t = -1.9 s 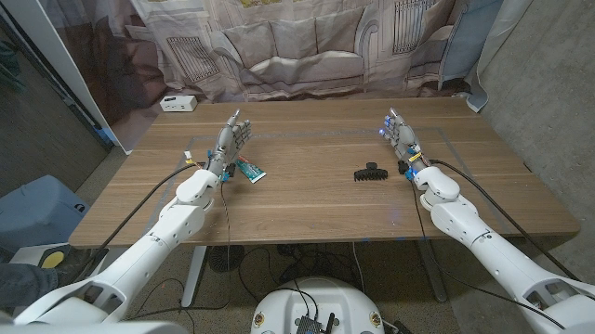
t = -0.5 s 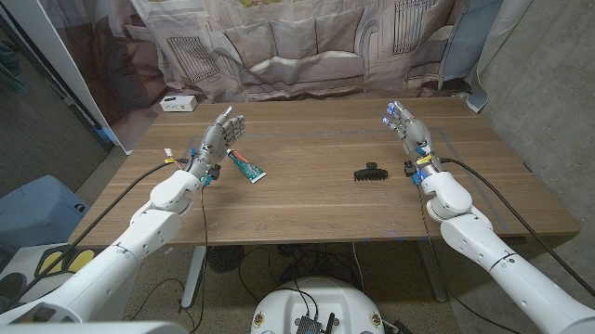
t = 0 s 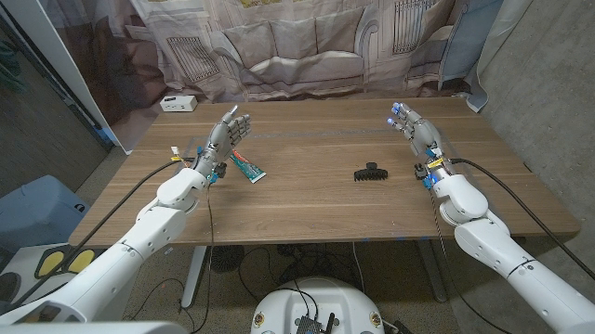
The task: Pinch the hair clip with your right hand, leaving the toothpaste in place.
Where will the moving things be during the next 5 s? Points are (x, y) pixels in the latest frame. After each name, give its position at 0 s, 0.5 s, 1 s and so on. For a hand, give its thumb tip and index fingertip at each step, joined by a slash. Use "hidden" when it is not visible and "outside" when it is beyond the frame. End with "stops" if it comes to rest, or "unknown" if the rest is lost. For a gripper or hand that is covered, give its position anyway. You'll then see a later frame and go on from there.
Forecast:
left robot hand: (237, 106)/(248, 116) (234, 102)/(245, 113) (231, 99)/(243, 110) (230, 98)/(243, 108) (229, 96)/(242, 106) (230, 95)/(242, 105) (232, 96)/(244, 106) (234, 97)/(246, 107) (235, 99)/(247, 109) stops
right robot hand: (402, 104)/(395, 105) (402, 104)/(401, 101) (401, 108)/(404, 100) (398, 115)/(404, 102) (394, 122)/(404, 104) (391, 128)/(403, 107) (386, 133)/(398, 108) (382, 137)/(394, 110) (380, 140)/(390, 112) (378, 143)/(384, 114) (376, 147)/(380, 117)

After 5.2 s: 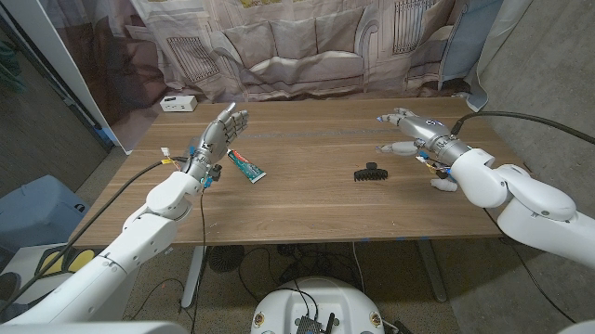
right robot hand: (376, 148)/(378, 119) (376, 154)/(376, 123) (377, 160)/(374, 128) (377, 164)/(373, 133) (376, 166)/(371, 136) (374, 169)/(369, 139) (373, 171)/(367, 142) (371, 172)/(366, 146) (371, 174)/(366, 150) (372, 175)/(367, 152) (372, 177)/(367, 155)

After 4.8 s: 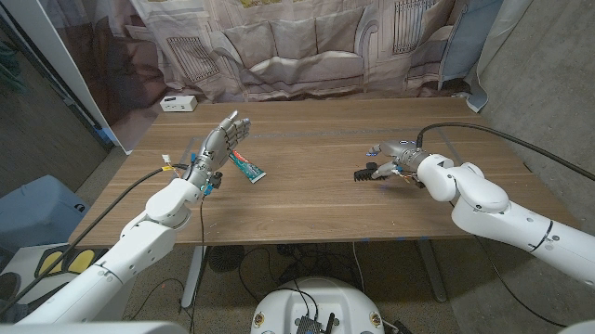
right robot hand: (372, 176)/(367, 154) (372, 177)/(367, 158) (371, 177)/(367, 159) (371, 177)/(368, 161) (372, 177)/(368, 162) (372, 178)/(369, 164) (372, 178)/(370, 165) (373, 178)/(370, 166) (373, 175)/(371, 164) stops

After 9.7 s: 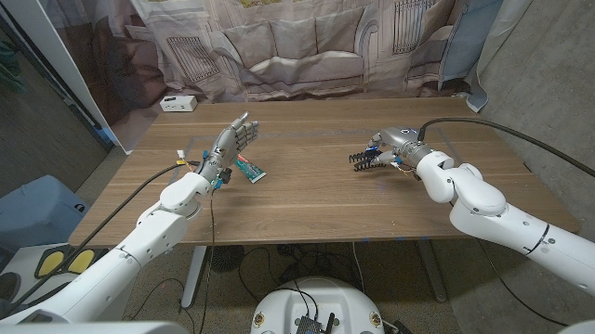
black hair claw clip: (367, 160) (367, 159) (367, 158) (368, 157) (368, 157) (371, 159) (373, 161) (374, 163) (373, 166) (373, 170) (374, 171)
right robot hand: (371, 162)/(369, 149) (371, 162)/(369, 148) (371, 161)/(369, 147) (372, 161)/(370, 147) (373, 161)/(370, 146) (375, 163)/(372, 148) (377, 165)/(375, 149) (377, 168)/(375, 153) (376, 171)/(374, 157) stops

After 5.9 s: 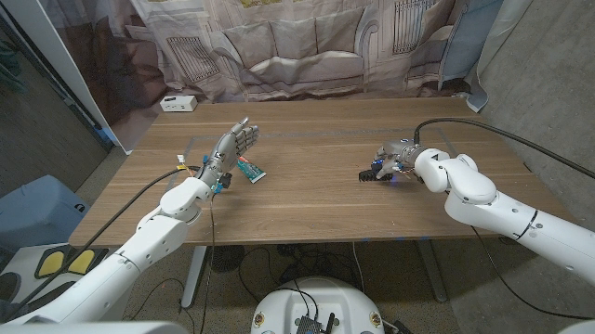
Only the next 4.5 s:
right robot hand: (377, 177)/(375, 163) (377, 177)/(375, 162) (377, 177)/(374, 159) (374, 174)/(372, 156) (371, 167)/(372, 152) (365, 160)/(372, 148) (358, 148)/(373, 135) (359, 135)/(372, 125) (364, 119)/(374, 112) (372, 106)/(376, 109)

